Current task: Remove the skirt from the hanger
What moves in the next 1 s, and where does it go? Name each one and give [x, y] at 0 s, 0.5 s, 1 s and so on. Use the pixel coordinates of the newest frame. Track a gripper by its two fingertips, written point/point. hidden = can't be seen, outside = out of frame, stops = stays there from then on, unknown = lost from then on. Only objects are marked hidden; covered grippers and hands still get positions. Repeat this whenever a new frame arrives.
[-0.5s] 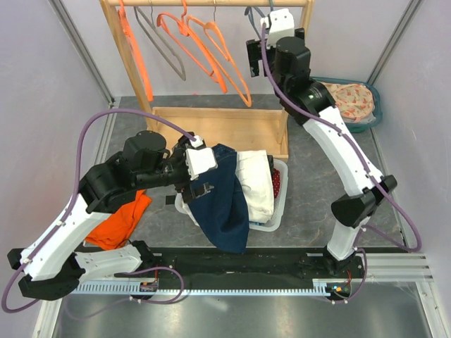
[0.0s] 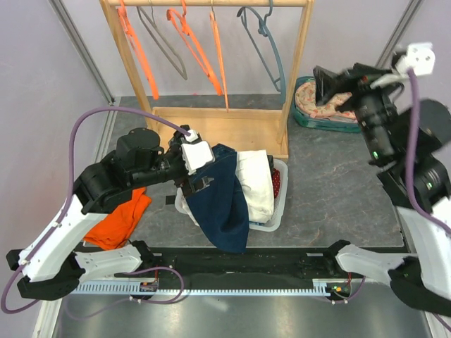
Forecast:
orange hanger: [196, 48] [185, 51] [182, 49]
robot's left gripper: [202, 146]/[213, 178] [186, 145]/[203, 174] [164, 144]/[187, 165]
robot's right gripper: [313, 67]/[349, 63] [272, 152]/[275, 151] [263, 157]/[290, 149]

